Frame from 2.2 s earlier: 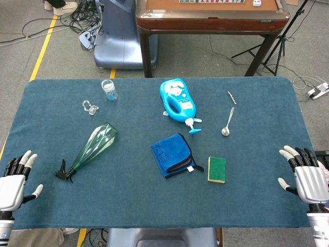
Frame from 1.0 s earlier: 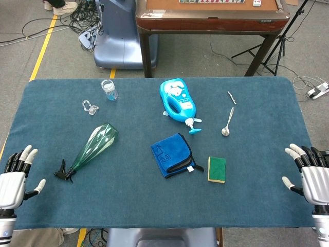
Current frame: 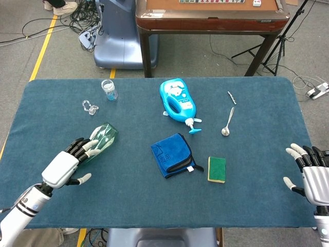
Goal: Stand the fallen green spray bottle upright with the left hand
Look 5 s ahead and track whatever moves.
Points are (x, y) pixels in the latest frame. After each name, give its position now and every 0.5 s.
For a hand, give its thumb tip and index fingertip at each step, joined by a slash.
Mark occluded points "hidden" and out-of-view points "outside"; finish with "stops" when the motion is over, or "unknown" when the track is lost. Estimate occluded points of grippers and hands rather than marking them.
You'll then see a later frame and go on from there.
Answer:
green spray bottle: (90, 150) (90, 150) (90, 150) (90, 151) (88, 154) (76, 155) (78, 155) (78, 155) (78, 155) (78, 155) (81, 152)
left robot hand: (90, 174)/(100, 151) (117, 171)/(124, 149) (123, 158)/(127, 140) (116, 145)/(114, 130) (98, 135)/(93, 123) (77, 136)/(74, 122) (76, 146)/(90, 124) (83, 164)/(103, 144) (85, 166)/(102, 153) (86, 167)/(101, 156) (94, 165)/(107, 152)

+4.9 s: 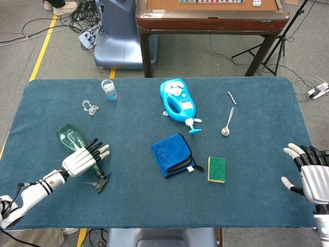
green spray bottle: (81, 153) (81, 150) (79, 150) (79, 151) (91, 148) (108, 141) (115, 137) (112, 136) (107, 134) stops
left robot hand: (94, 166)/(109, 152) (95, 162)/(101, 153) (91, 162)/(97, 154) (91, 161)/(98, 150) (96, 155)/(103, 139) (108, 147)/(109, 128) (112, 140)/(110, 120) (110, 140)/(108, 119) (105, 140)/(105, 115) (97, 145)/(96, 117) (75, 148)/(71, 121)
right robot hand: (282, 178)/(284, 149) (284, 178)/(286, 149) (285, 178)/(288, 149) (284, 178)/(287, 149) (284, 178)/(286, 149) (286, 179)/(288, 150) stops

